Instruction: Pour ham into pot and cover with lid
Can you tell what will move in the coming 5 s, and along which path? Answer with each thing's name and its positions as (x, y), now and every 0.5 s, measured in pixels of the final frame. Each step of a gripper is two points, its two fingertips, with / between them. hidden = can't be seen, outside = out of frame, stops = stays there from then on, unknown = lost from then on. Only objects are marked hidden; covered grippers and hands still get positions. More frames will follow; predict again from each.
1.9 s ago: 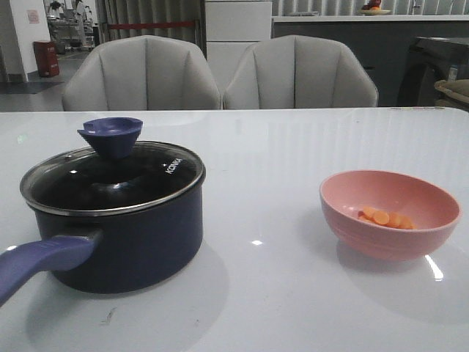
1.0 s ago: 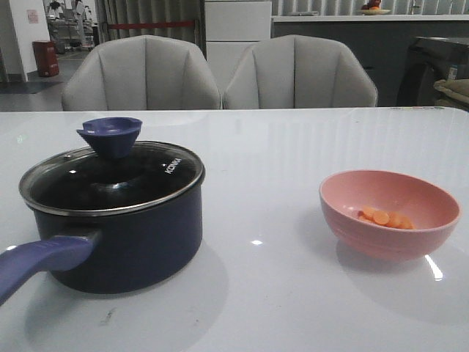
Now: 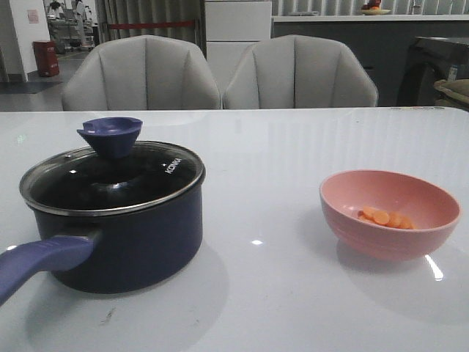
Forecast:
glass lid with blue knob: (113, 173) (113, 173) (113, 173) (113, 173) (113, 173) (113, 173) (113, 173) (113, 173) (109, 161) (95, 129) (8, 95)
robot's left gripper: outside outside outside outside/(53, 20) (91, 99)/(151, 91) (102, 129)/(160, 124) (109, 141)/(165, 136) (121, 138)/(161, 133) (113, 130)/(153, 127) (98, 85)/(137, 83) outside

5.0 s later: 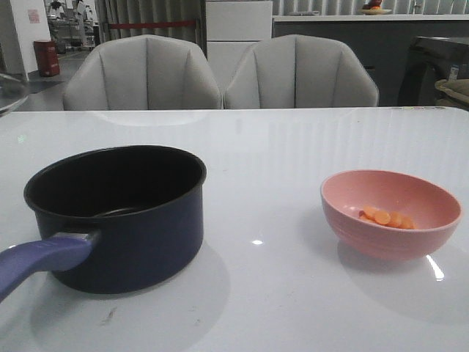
glass lid with blue knob: (6, 94) (1, 182) (3, 202) (5, 222) (6, 230) stops

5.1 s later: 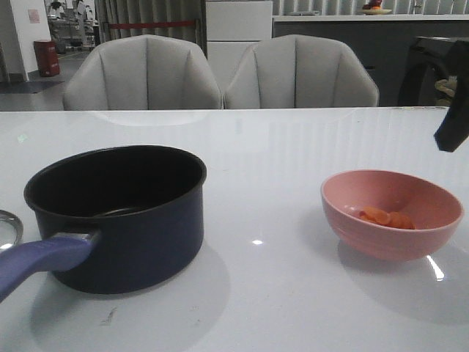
pink bowl: (390, 214) (391, 214) (356, 175) (262, 99) (152, 59) (94, 37) (101, 59) (137, 62) (173, 65) (252, 79) (372, 138)
orange ham slices: (386, 219) (386, 219) (350, 183) (256, 113) (153, 100) (108, 81) (123, 134) hidden hidden hidden hidden
robot's right gripper: (465, 146)/outside (442, 213)/outside (432, 184)/(448, 186) (299, 87)/(312, 87) (191, 38)/(205, 34) outside (133, 9)/outside outside (190, 73)/(204, 70) (302, 66)/(315, 64) (432, 129)/(447, 128)

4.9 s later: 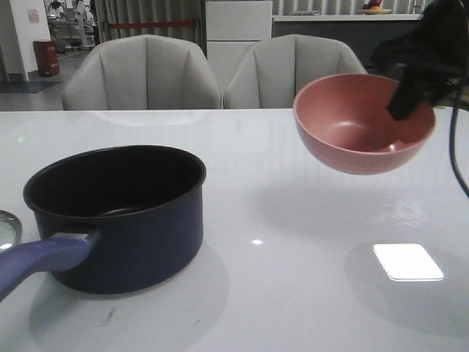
pink bowl: (364, 123) (410, 208) stops
robot's right gripper: (414, 114)/(429, 113) (463, 203)/outside (454, 143)/outside outside outside stops

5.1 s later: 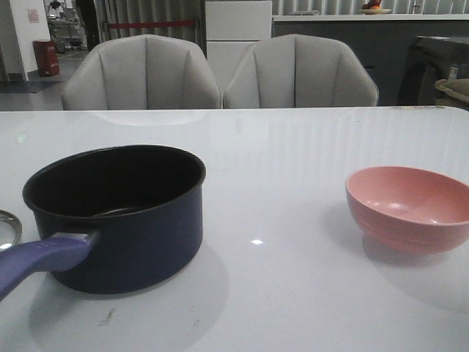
glass lid with blue knob: (6, 230) (9, 228) (7, 230) (14, 164) (47, 114) (98, 127) (108, 149) (108, 156) (110, 166) (113, 174) (114, 174)
robot's left gripper: outside outside outside outside (60, 78)/(93, 74) (101, 84)/(134, 84) (112, 110)/(144, 110) (114, 118)/(146, 119) (118, 126)/(157, 124) (114, 110)/(154, 107) outside/(20, 12)

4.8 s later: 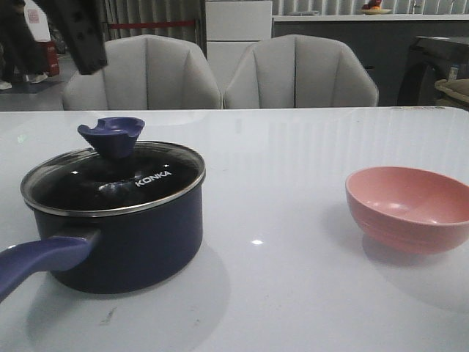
robot's left gripper: (48, 48)/(92, 42) outside outside stops

